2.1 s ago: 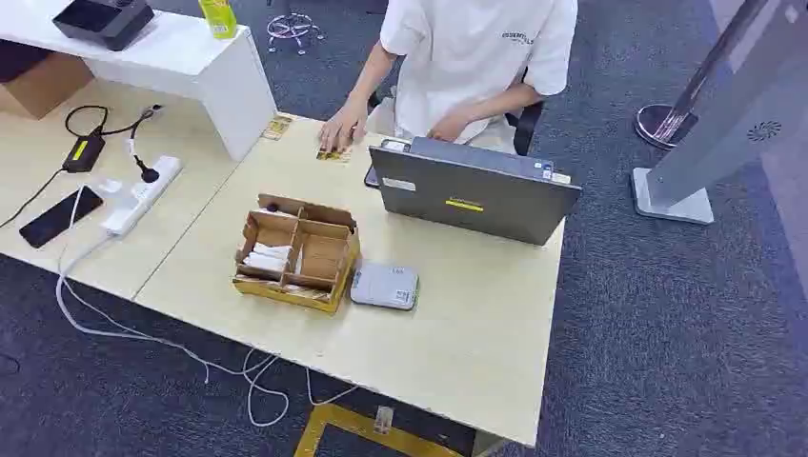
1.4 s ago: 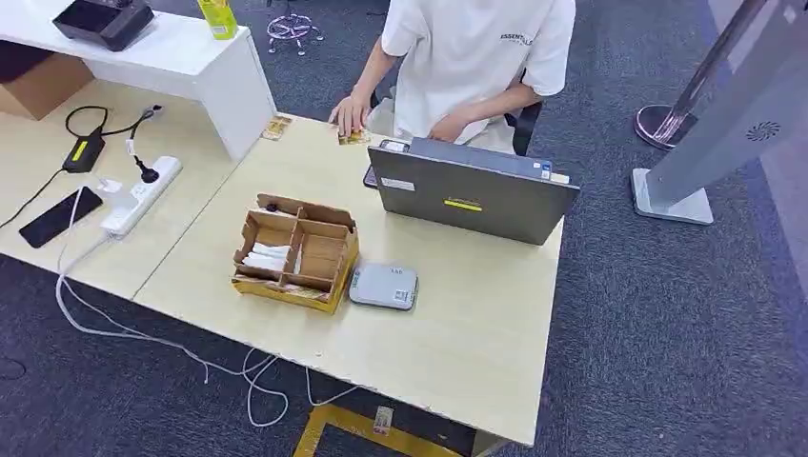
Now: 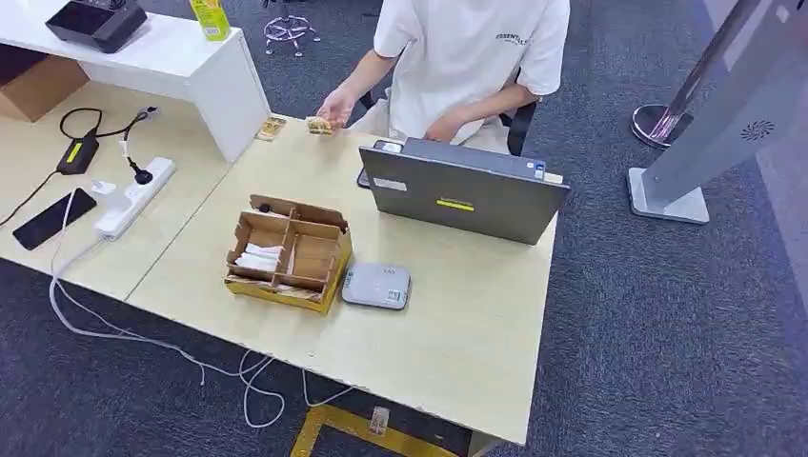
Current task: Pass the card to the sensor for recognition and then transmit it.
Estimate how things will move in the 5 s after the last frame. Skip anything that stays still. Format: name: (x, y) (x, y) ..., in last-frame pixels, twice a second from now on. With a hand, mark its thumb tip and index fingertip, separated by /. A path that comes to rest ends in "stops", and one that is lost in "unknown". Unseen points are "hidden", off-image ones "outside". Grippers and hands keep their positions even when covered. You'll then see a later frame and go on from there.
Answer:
yellow printed card: (319, 125) (254, 103) (202, 87) (184, 91) (185, 106) (188, 114) (191, 122) (192, 141) (179, 155) hidden hidden
left robot hand: outside outside outside outside (56, 126)/(67, 87) (84, 131)/(98, 94) (123, 133)/(139, 95) (159, 136)/(176, 97) (173, 138)/(190, 98) (191, 145)/(208, 108) (206, 152)/(217, 132)
human hand on the left: (322, 117)/(328, 126) (262, 94)/(265, 103) (213, 75)/(211, 77) (194, 76)/(186, 67) (195, 91)/(190, 87) (201, 102)/(201, 104) (207, 112)/(209, 119) (209, 130)/(212, 137) (190, 148)/(193, 155) (199, 149)/(205, 160) (233, 150)/(236, 163)

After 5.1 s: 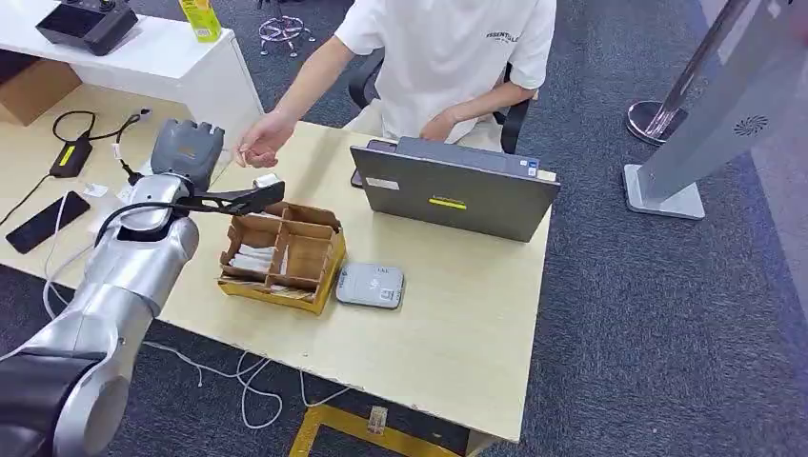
left robot hand: (210, 154)/(218, 138) (236, 173)/(245, 157) (264, 192)/(274, 176) (295, 210)/(305, 195) (325, 229)/(335, 215) (354, 243)/(364, 230) (383, 256)/(394, 245) (384, 281)/(394, 271) (372, 283)/(383, 275) (343, 210)/(353, 199) (280, 132)/(290, 116)
human hand on the left: (240, 150)/(242, 164) (342, 139)/(337, 147) (384, 135)/(377, 140) (388, 134)/(380, 140) (391, 134)/(383, 140) (355, 164)/(339, 170) (311, 201)/(283, 208) (301, 200)/(277, 210) (302, 200)/(275, 210) (303, 181)/(276, 190) (261, 107)/(249, 120)
human hand on the right: (423, 133)/(422, 143) (426, 133)/(426, 143) (442, 130)/(444, 140) (468, 124)/(470, 135) (494, 117)/(496, 131) (498, 119)/(502, 135) stops

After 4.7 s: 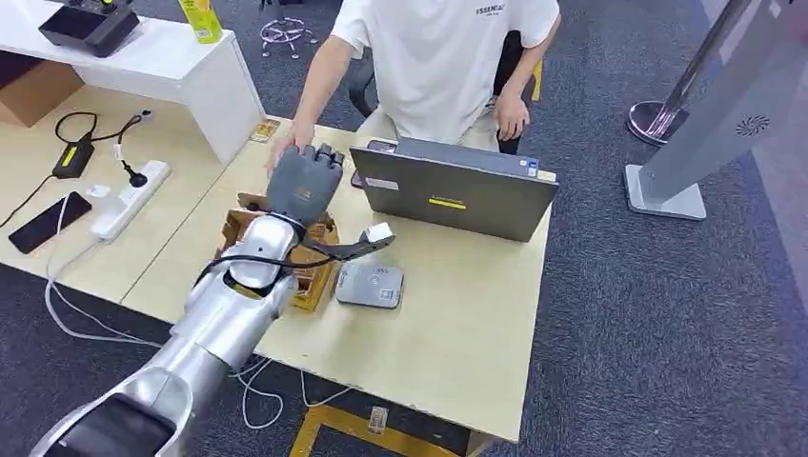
left robot hand: (330, 174)/(340, 160) (247, 104)/(258, 86) (206, 93)/(213, 71) (212, 102)/(227, 63) (215, 178)/(232, 133) (216, 270)/(235, 223) (213, 319)/(231, 273) (201, 303)/(214, 263) (221, 280)/(232, 242) (248, 262)/(259, 224) (252, 261)/(261, 224)
human hand on the left: (303, 170)/(276, 181) (232, 64)/(231, 80) (210, 78)/(212, 92) (287, 138)/(283, 145) (326, 147)/(319, 152) (354, 143)/(346, 149) (371, 140)/(362, 146) stops
human hand on the right: (495, 124)/(502, 139) (494, 124)/(501, 139) (494, 124)/(501, 139) (494, 124)/(501, 139) (492, 125)/(500, 141) (491, 126)/(497, 143) (482, 98)/(486, 112) (463, 29)/(460, 32) outside outside outside

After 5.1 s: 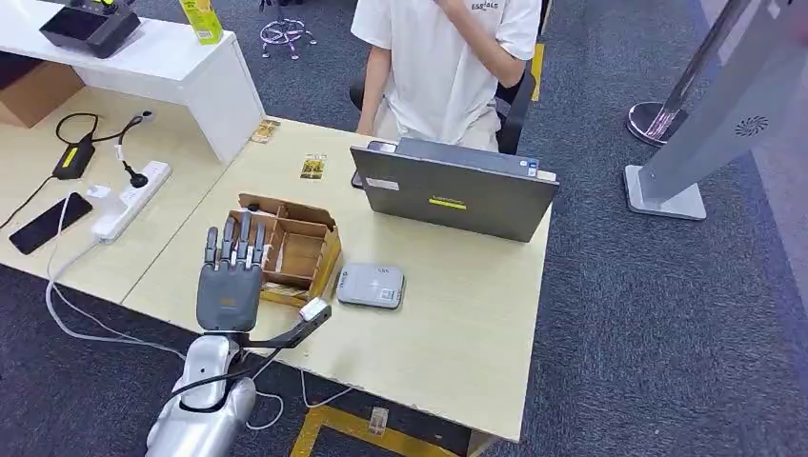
cardboard organizer box: (276, 252) (276, 252) (277, 252) (278, 251) (279, 250) (282, 242) stops
pale printed card: (284, 289) (284, 289) hidden hidden hidden hidden hidden (289, 178) (220, 111) hidden (236, 141)
left robot hand: (252, 261)/(261, 225) (273, 264)/(283, 228) (280, 266)/(291, 228) (287, 268)/(299, 228) (291, 272)/(302, 245) (288, 277)/(297, 264) (289, 267)/(299, 254) (275, 223)/(286, 206) (206, 126)/(215, 107) (168, 89)/(177, 72) (167, 95)/(178, 64)
human hand on the right: outside outside outside outside outside outside (395, 59)/(383, 71) (375, 65)/(351, 91) (322, 64)/(290, 96) (229, 78)/(216, 97) (224, 118)/(221, 122)

